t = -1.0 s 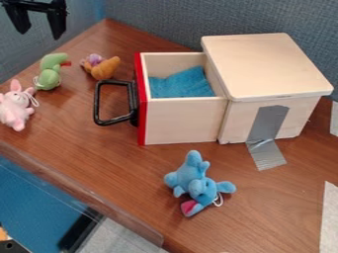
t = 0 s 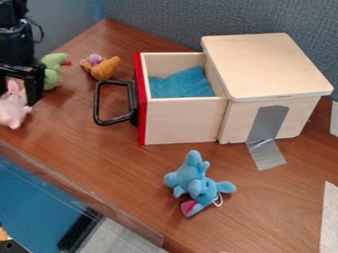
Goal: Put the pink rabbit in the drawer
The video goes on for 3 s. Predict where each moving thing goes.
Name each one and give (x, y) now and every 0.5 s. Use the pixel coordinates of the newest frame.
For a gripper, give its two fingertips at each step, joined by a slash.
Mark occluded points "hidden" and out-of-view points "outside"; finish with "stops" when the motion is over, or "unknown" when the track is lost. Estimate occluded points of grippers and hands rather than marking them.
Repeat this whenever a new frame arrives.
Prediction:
pink plush rabbit: (12, 105) (11, 109) (5, 110) (46, 88) (88, 66) (124, 63) (157, 74)
black robot gripper: (0, 98)/(32, 105) (0, 101)/(21, 111) (1, 110)/(16, 115) (40, 86)/(58, 91) (80, 61)/(100, 67) (115, 59)/(136, 64) (148, 71)/(168, 76)

